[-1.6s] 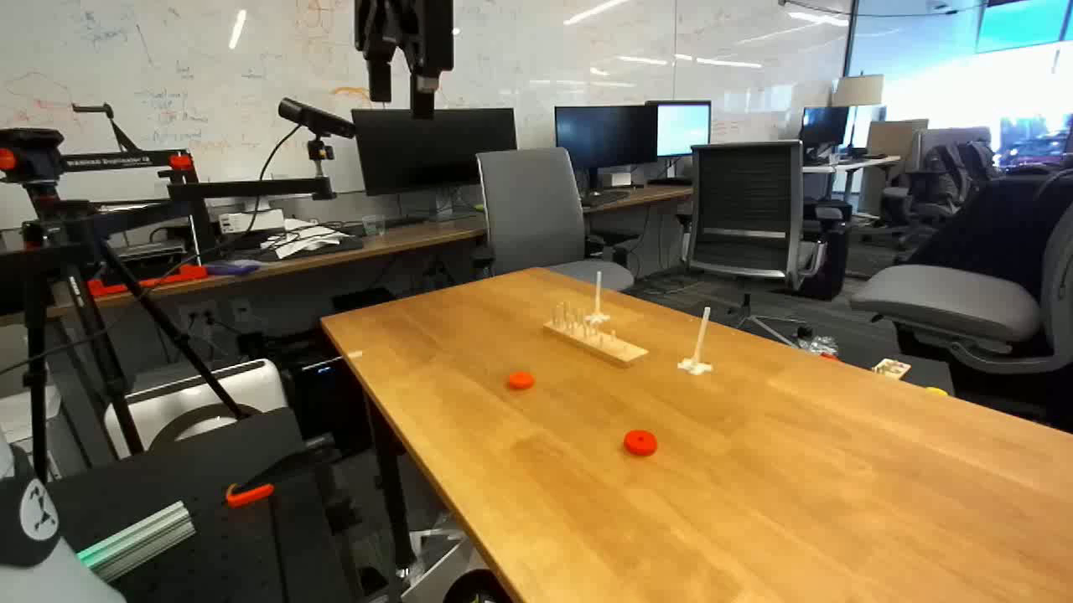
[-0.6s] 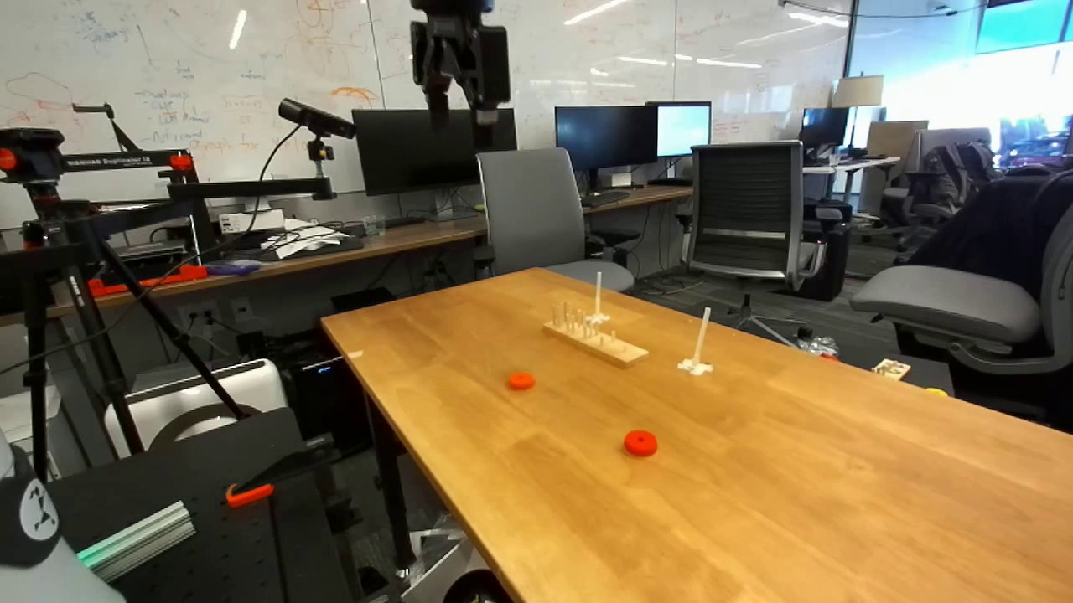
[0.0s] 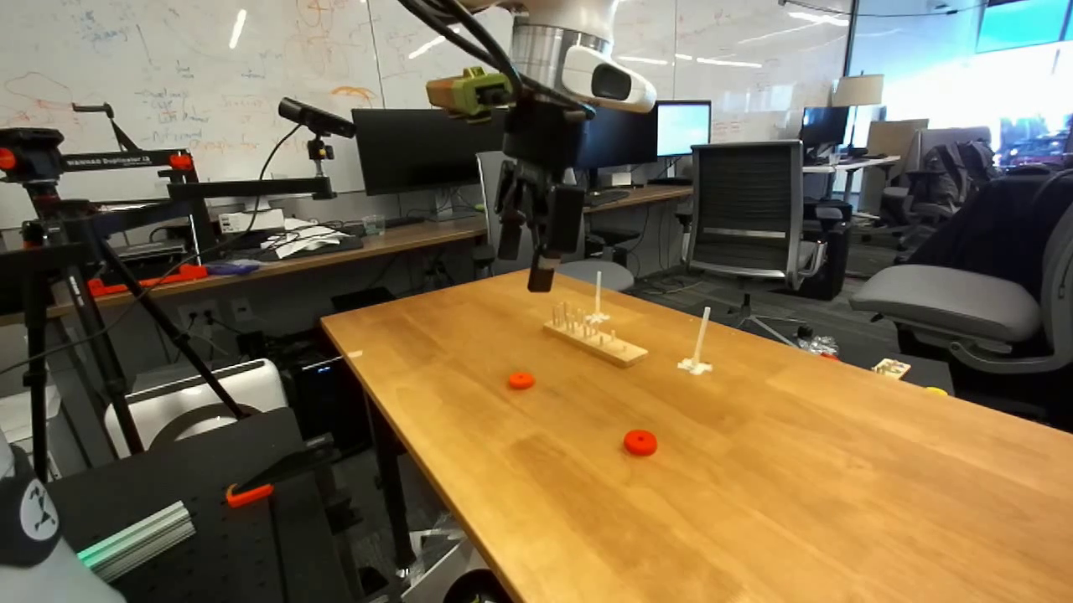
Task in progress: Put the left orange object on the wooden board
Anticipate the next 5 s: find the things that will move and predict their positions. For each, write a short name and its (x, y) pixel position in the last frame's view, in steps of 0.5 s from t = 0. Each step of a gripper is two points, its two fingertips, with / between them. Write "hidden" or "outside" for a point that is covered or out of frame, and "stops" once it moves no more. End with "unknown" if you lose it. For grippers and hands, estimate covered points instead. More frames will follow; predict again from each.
small orange ring: (521, 380) (521, 380) (521, 380) (521, 380) (521, 380) (521, 380) (521, 380) (521, 380) (522, 380) (526, 379) (548, 370)
gripper: (539, 293)/(508, 263) (542, 328)/(516, 296) (535, 385)/(516, 352) (535, 395)/(517, 362) (533, 393)/(512, 365) (524, 384)/(504, 364) (529, 391)/(509, 372) (532, 396)/(511, 376) (526, 390)/(516, 380) (530, 386)/(521, 377) (551, 383)/(541, 374)

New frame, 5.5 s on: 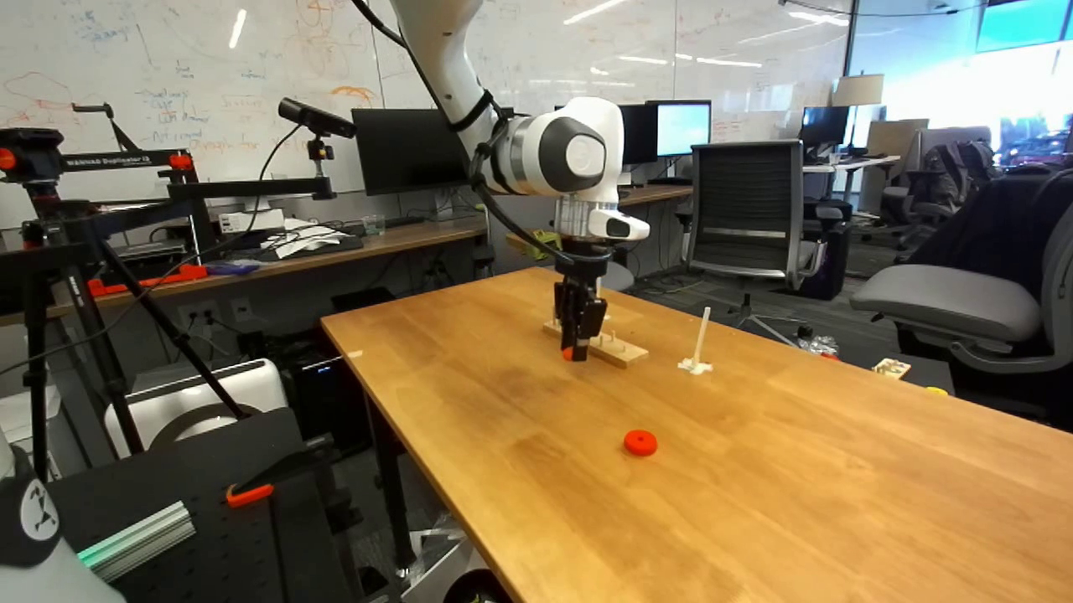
small orange ring: (573, 353) (595, 332) (614, 332) (628, 335) (635, 342) (615, 320) (590, 303) (570, 294) (583, 310) (597, 319) (584, 333)
gripper: (579, 361)/(569, 352) (600, 338)/(589, 331) (621, 338)/(610, 331) (634, 342)/(622, 335) (644, 350)/(629, 341) (631, 336)/(616, 329) (580, 288)/(567, 282) (578, 299)/(566, 294) (587, 314)/(575, 309) (606, 326)/(595, 321) (589, 341)/(579, 335)

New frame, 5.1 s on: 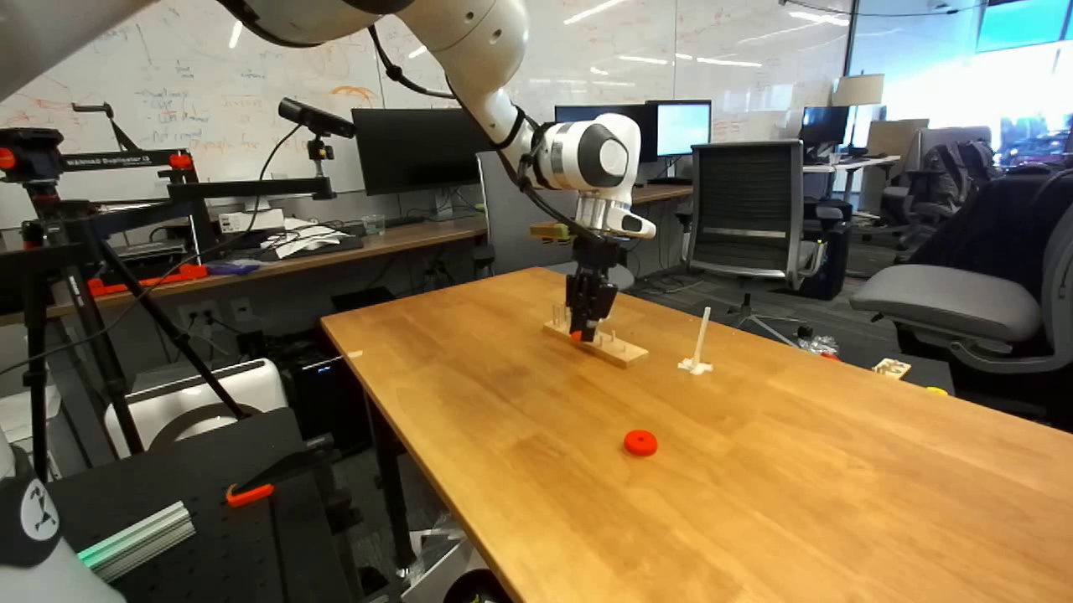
small orange ring: (582, 335) (577, 337) (575, 340) (582, 301) (589, 256) (616, 265) (649, 282) (657, 274) (653, 280) (651, 285) (640, 291)
gripper: (588, 341)/(577, 336) (582, 341)/(572, 336) (580, 344)/(572, 338) (577, 331)/(569, 326) (593, 257)/(584, 254) (622, 286)/(612, 282) (660, 297)/(647, 292) (670, 279)/(654, 275) (665, 286)/(647, 283) (668, 291)/(648, 287) (651, 302)/(631, 298)

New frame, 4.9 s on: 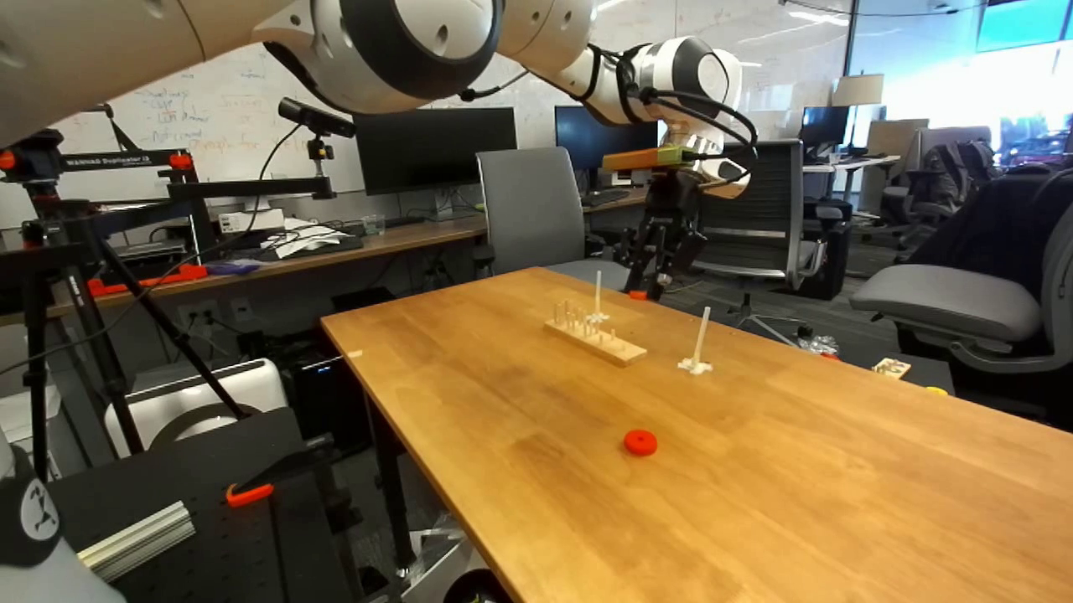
small orange ring: (639, 295) (645, 268) (629, 260) (588, 329) (581, 333) (576, 333) (576, 331) (581, 326) (591, 322) (606, 321) (621, 319)
gripper: (654, 302)/(634, 297) (660, 277)/(641, 274) (640, 265)/(624, 262) (598, 335)/(584, 330) (572, 342)/(560, 337) (573, 323)/(561, 318) (591, 347)/(579, 341) (582, 339)/(572, 333) (605, 317)/(594, 312) (624, 316)/(612, 311) (634, 324)/(621, 319)

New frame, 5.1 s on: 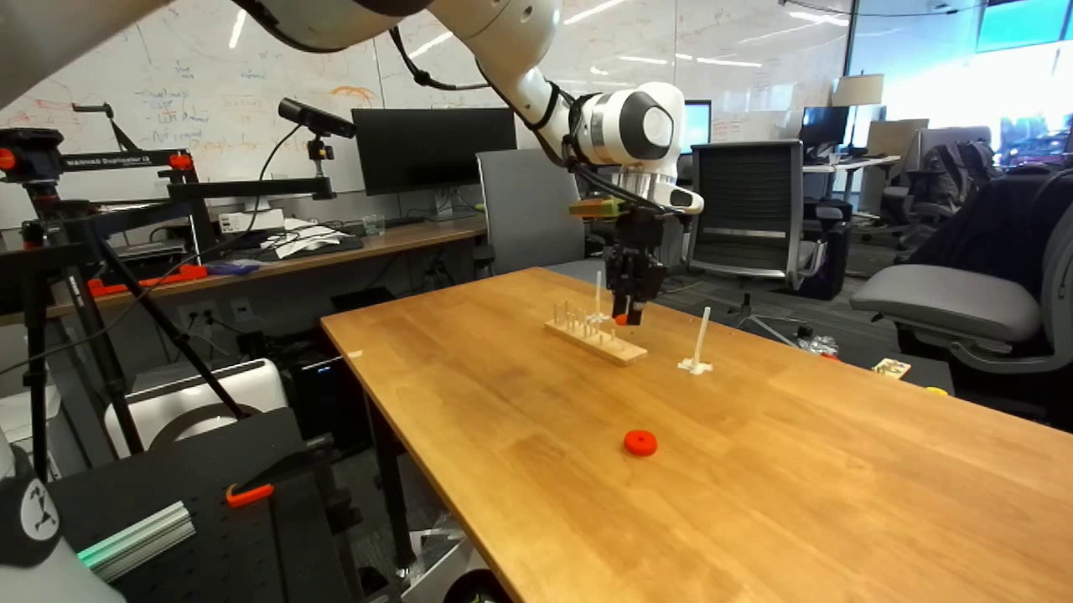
small orange ring: (625, 318) (614, 307) (602, 296) (562, 288) (573, 283) (581, 297) (587, 310) stops
gripper: (634, 325)/(621, 320) (632, 329)/(617, 324) (611, 302)/(597, 298) (570, 292)/(557, 289) (581, 287)/(569, 283) (583, 304)/(571, 300) (594, 315)/(583, 310) stops

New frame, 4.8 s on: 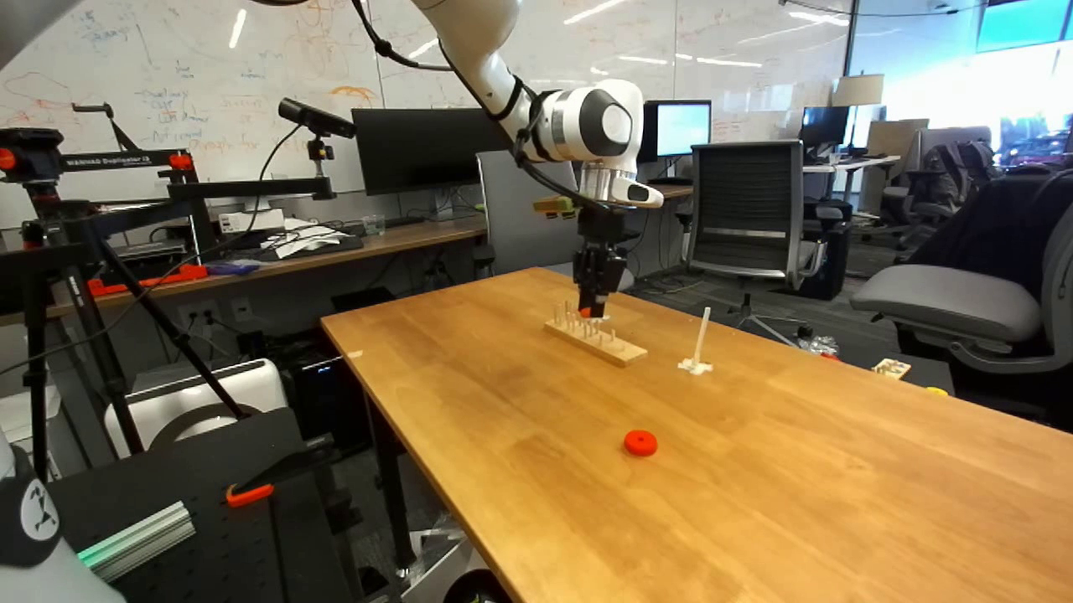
small orange ring: (590, 312) (590, 312) (587, 312) (593, 313) (564, 305) (542, 292) (558, 293) (570, 294) (583, 295) (599, 298) (604, 298)
gripper: (597, 317)/(587, 313) (598, 318)/(588, 313) (594, 317)/(583, 312) (597, 319)/(585, 314) (576, 311)/(563, 308) (538, 291)/(526, 290) (569, 297)/(557, 295) (578, 298)/(567, 296) (590, 299)/(580, 296) (607, 303)/(598, 299) (611, 304)/(601, 300)

